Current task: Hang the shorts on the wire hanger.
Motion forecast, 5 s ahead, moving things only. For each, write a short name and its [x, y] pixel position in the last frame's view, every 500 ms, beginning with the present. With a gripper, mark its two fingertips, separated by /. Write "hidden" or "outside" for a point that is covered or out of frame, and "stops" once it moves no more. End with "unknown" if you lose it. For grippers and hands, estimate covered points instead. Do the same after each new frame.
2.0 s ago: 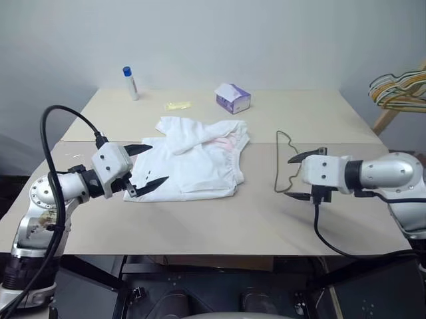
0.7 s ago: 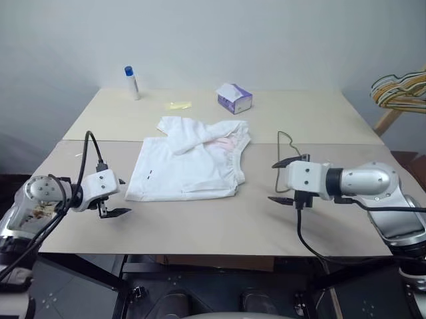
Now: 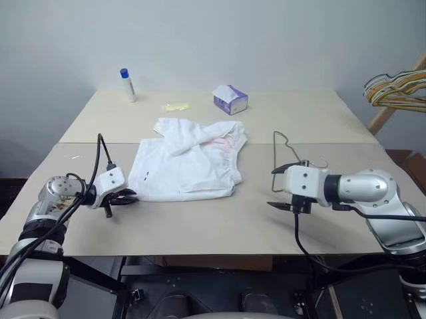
white shorts: [188, 162] [180, 167] [176, 171] [174, 174] [181, 179] [187, 177] [181, 156] [186, 149] [190, 182] [189, 194] [187, 197]
green wire hanger: [288, 162] [282, 161] [282, 161] [282, 161] [283, 162] [287, 164] [278, 160] [272, 158] [282, 161] stops
left gripper: [137, 193]/[139, 199] [125, 206]/[127, 209] [117, 208]/[119, 211] [113, 211]/[115, 214] [117, 211]/[119, 214] [123, 186]/[124, 189] [110, 148]/[111, 151] [108, 146]/[109, 150] [115, 230]/[116, 234] [119, 238]/[116, 256] [136, 212]/[135, 243]
right gripper: [271, 173]/[267, 203] [252, 175]/[249, 202] [232, 176]/[233, 200] [224, 184]/[226, 198] [237, 192]/[238, 197] [243, 175]/[244, 180] [241, 162]/[241, 166] [239, 169]/[240, 173] [248, 205]/[251, 210] [252, 209]/[258, 223] [258, 194]/[272, 214]

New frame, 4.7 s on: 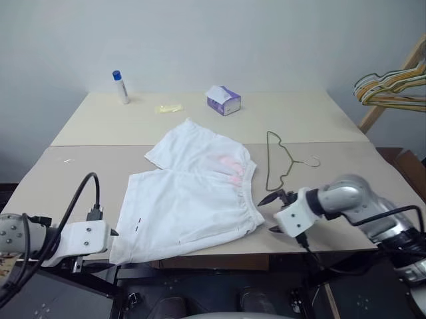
green wire hanger: [282, 161] [280, 161] [280, 161] [279, 161] [278, 160] [274, 155] [256, 130] [237, 105] [217, 94] [211, 97] [205, 101]
left gripper: [119, 235]/[115, 265] [147, 197]/[148, 229] [168, 165]/[174, 201] [172, 166]/[178, 201] [177, 166]/[182, 201] [181, 161]/[187, 193] [190, 137]/[196, 157] [199, 112]/[205, 121] [204, 96]/[210, 98] [203, 100]/[208, 101] [203, 103]/[206, 104]
right gripper: [257, 205]/[268, 229] [260, 187]/[274, 203] [266, 173]/[284, 183] [269, 174]/[281, 182] [271, 176]/[278, 180] [272, 174]/[276, 176] [259, 160]/[262, 161] [247, 146]/[249, 146] [235, 141]/[236, 141] [236, 137]/[229, 146] [237, 134]/[221, 151]

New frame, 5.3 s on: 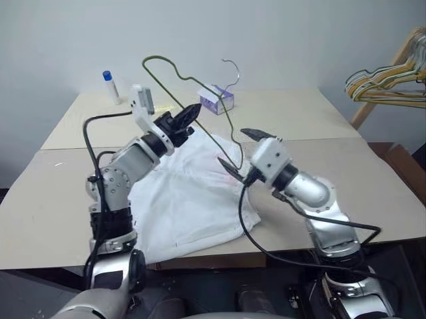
green wire hanger: [200, 101] [193, 92] [188, 84] [188, 87] [188, 89] [217, 73] [266, 143] [298, 197] [286, 193] [275, 195] [265, 180]
left gripper: [199, 104]/[202, 105] [186, 97]/[189, 99] [176, 92]/[180, 94] [178, 94]/[180, 96] [177, 94]/[181, 96] [185, 125]/[193, 138] [183, 167]/[191, 192] [190, 177]/[195, 206] [190, 177]/[196, 206] [190, 182]/[196, 210] [193, 183]/[200, 211]
right gripper: [240, 130]/[217, 157] [231, 150]/[219, 169] [222, 165]/[219, 178] [220, 168]/[217, 173] [220, 169]/[217, 172] [229, 156]/[227, 158] [276, 194]/[274, 196] [310, 239]/[308, 242] [298, 237]/[296, 239] [295, 241]/[293, 243] [286, 220]/[284, 222]

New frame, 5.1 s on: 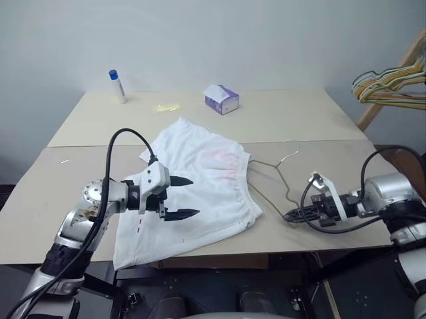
white shorts: [188, 195] [191, 191] [194, 185] [188, 193] [182, 200] [179, 200] stops
green wire hanger: [263, 177] [257, 163] [248, 146] [227, 152] [208, 158] [201, 160] [198, 157] [198, 152] [196, 142] [197, 140] [198, 133]
left gripper: [194, 183]/[200, 211] [194, 185]/[201, 213] [196, 185]/[202, 214] [178, 151]/[184, 181] [166, 127]/[170, 157] [174, 141]/[173, 167] [169, 150]/[176, 160] [168, 146]/[174, 155] [164, 137]/[171, 146] [164, 135]/[171, 144] [161, 131]/[170, 141]
right gripper: [284, 215]/[282, 218] [275, 200]/[273, 203] [265, 186]/[264, 189] [258, 182]/[256, 184] [250, 178]/[248, 181] [244, 179]/[242, 182] [243, 175]/[241, 181] [249, 166]/[243, 181] [261, 168]/[249, 183] [241, 186]/[231, 194] [241, 183]/[239, 185]

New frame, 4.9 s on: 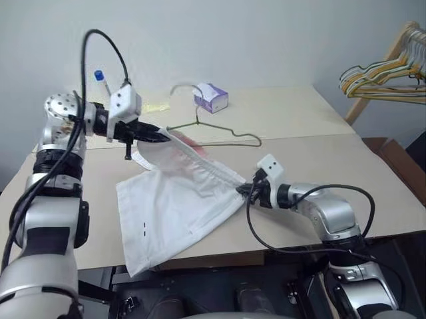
white shorts: [174, 199] [192, 195] [198, 195] [212, 188] [211, 188] [210, 187] [209, 188] [208, 188] [207, 186] [215, 183] [218, 182]
green wire hanger: [199, 132] [195, 138] [194, 148] [200, 142] [200, 140] [201, 139] [198, 142] [195, 145] [192, 148] [199, 142] [201, 140]
left gripper: [162, 130]/[171, 140] [158, 134]/[166, 146] [159, 140]/[166, 150] [165, 136]/[172, 145] [166, 135]/[173, 144] [166, 134]/[174, 144] [164, 136]/[172, 145] [160, 138]/[168, 148] [158, 140]/[166, 150] [164, 137]/[172, 146] [167, 135]/[174, 145]
right gripper: [238, 187]/[236, 189] [257, 164]/[255, 166] [262, 159]/[260, 161] [248, 140]/[246, 144] [244, 138]/[240, 150] [240, 137]/[234, 156] [247, 140]/[243, 155] [255, 144]/[252, 152] [261, 136]/[259, 139] [250, 132]/[245, 144] [244, 134]/[238, 150]

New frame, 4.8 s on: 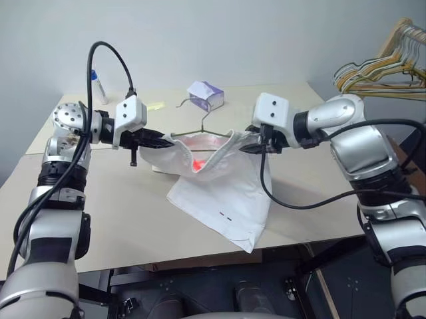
white shorts: [218, 181] [218, 182] [219, 183] [233, 175] [265, 166] [315, 159] [346, 163] [376, 166] [373, 170] stops
green wire hanger: [201, 140] [200, 140] [200, 141] [238, 124] [299, 118] [369, 126] hidden hidden hidden hidden hidden
left gripper: [166, 136]/[174, 145] [167, 133]/[174, 145] [168, 131]/[174, 144] [170, 109]/[179, 134] [174, 95]/[188, 127] [183, 98]/[198, 132] [183, 101]/[197, 135] [182, 104]/[196, 138] [184, 104]/[197, 140] stops
right gripper: [245, 130]/[238, 149] [243, 141]/[238, 153] [242, 152]/[237, 156] [269, 148]/[265, 151] [315, 146]/[313, 148] [371, 143]/[368, 146] outside outside outside outside outside

